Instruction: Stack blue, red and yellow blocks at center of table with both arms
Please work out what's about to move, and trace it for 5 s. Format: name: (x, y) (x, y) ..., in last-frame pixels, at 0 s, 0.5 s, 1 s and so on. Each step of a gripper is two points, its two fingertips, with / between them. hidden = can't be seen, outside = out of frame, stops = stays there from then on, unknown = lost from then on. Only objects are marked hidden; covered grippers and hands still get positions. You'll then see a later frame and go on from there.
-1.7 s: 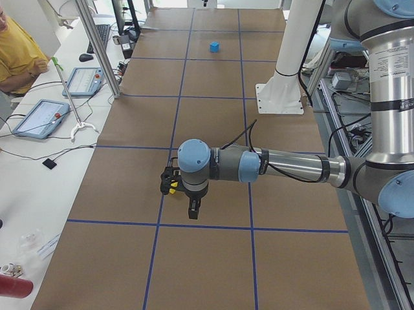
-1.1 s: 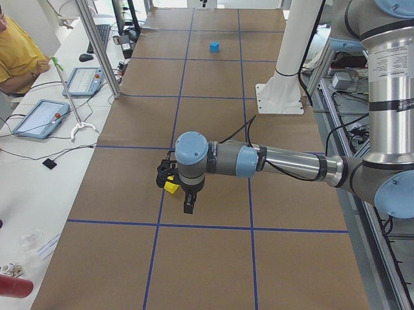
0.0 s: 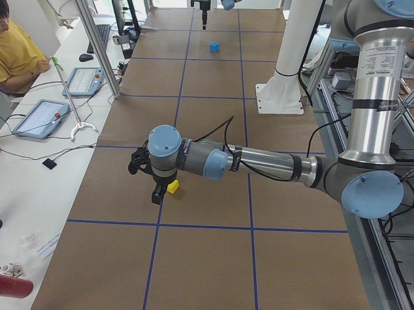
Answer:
blue block: (214, 47) (214, 47) (214, 47) (213, 48) (208, 52) (203, 55) (195, 67) (197, 83) (200, 91) stops
robot's left gripper: (160, 200)/(169, 179) (160, 200)/(169, 178) (160, 199)/(169, 178) (159, 199)/(169, 178) (159, 199)/(169, 178) (160, 199)/(169, 178) (160, 199)/(170, 178) (161, 200)/(170, 179) (161, 200)/(170, 179) (160, 200)/(170, 179) (162, 192)/(173, 172)
robot's right gripper: (204, 31)/(204, 27) (211, 43)/(214, 38) (212, 47)/(216, 42) (211, 51)/(215, 45) (212, 54)/(214, 50) (204, 59)/(203, 55) (193, 71)/(193, 67) (193, 89)/(193, 85) (199, 97)/(199, 92) (194, 94)/(195, 86) (174, 67)/(176, 60)

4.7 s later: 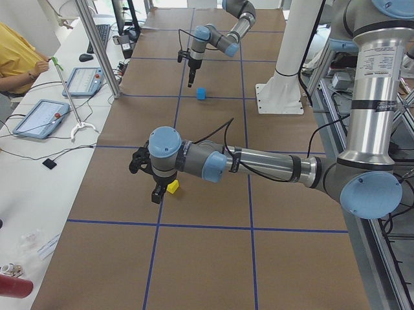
red block: hidden hidden hidden (200, 163) (200, 163) (199, 159) (199, 154) (194, 120) (194, 95) (197, 88) (199, 87)
robot's left gripper: (159, 198)/(170, 178) (167, 185)/(175, 166) (184, 171)/(186, 155) (201, 165)/(202, 150) (203, 166)/(205, 152) (203, 169)/(205, 156) (202, 161)/(204, 152) (196, 126)/(198, 119) (196, 99)/(198, 93) (202, 91)/(204, 85) (203, 91)/(205, 86)
robot's right gripper: (186, 86)/(188, 78) (171, 53)/(172, 46) (178, 25)/(175, 20) (186, 18)/(182, 13) stops

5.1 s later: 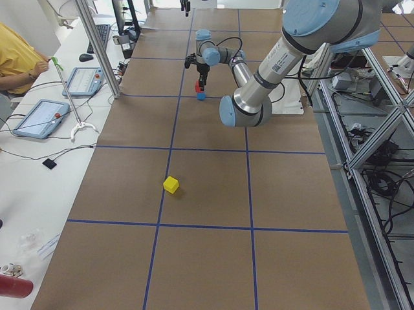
robot's left gripper: (203, 92)/(204, 87) (203, 92)/(204, 87) (203, 92)/(204, 86) (203, 91)/(204, 86) (203, 91)/(204, 86) (203, 91)/(204, 86) (201, 91)/(204, 82) (190, 99)/(195, 89) (172, 135)/(181, 123) (168, 165)/(180, 152) (167, 182)/(179, 169)

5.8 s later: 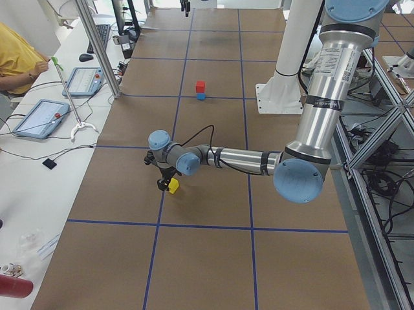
yellow block: (171, 185) (168, 170) (165, 155) (162, 140) (175, 119) (189, 97) (200, 79) stops
robot's left gripper: (168, 190)/(180, 176) (169, 190)/(179, 177) (167, 180)/(174, 172) (162, 144)/(165, 136) (177, 105)/(178, 98) (197, 82)/(197, 76) (203, 83)/(204, 78) stops

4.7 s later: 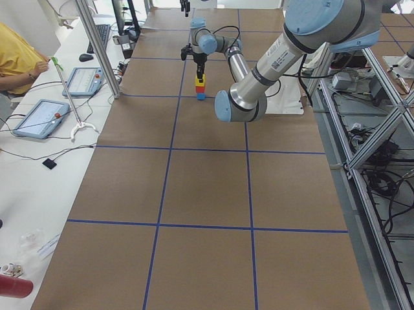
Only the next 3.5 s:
robot's left gripper: (201, 84)/(203, 78) (196, 82)/(198, 72) (180, 106)/(186, 95) (165, 170)/(176, 154) (182, 216)/(190, 196) (183, 216)/(190, 194) (179, 210)/(186, 188) (179, 211)/(187, 189)
robot's right gripper: (186, 18)/(183, 13) (186, 18)/(183, 13) (186, 18)/(183, 13) (187, 18)/(185, 13) (188, 17)/(186, 12) (189, 14)/(188, 9) (190, 10)/(189, 4) (195, 8)/(195, 3)

